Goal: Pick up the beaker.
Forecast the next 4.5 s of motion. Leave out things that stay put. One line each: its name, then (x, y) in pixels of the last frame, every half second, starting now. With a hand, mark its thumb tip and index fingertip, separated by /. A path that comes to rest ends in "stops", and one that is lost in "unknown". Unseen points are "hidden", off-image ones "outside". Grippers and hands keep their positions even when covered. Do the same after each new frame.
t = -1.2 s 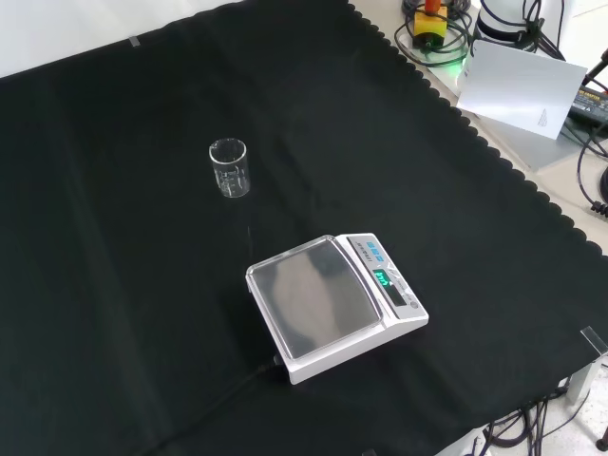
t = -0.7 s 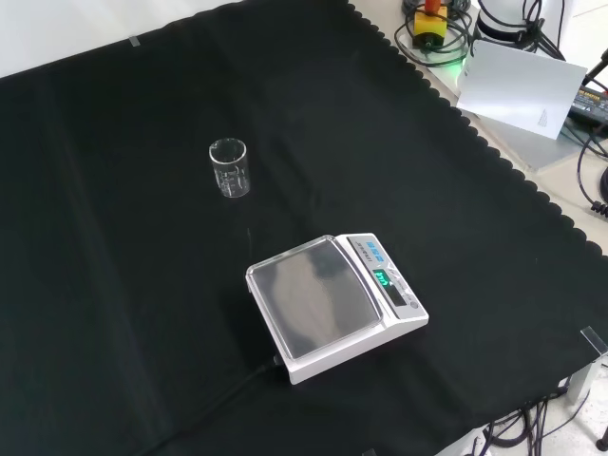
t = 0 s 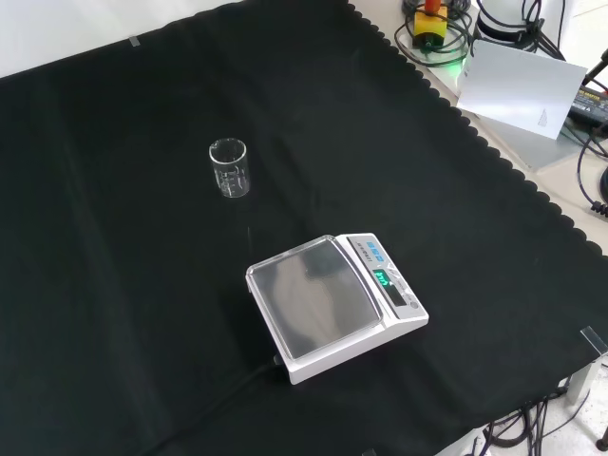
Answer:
clear glass beaker: (230, 168) (230, 168) (230, 168) (230, 168) (230, 168) (230, 168) (230, 168) (229, 166) (228, 161) (227, 156)
white five-fingered robot hand: outside outside (286, 98)/(197, 76) (279, 113)/(192, 93) (267, 137)/(186, 122) (259, 158)/(181, 146) (256, 173)/(180, 162) (253, 180)/(183, 169) (250, 176)/(192, 163) (247, 171)/(200, 157)

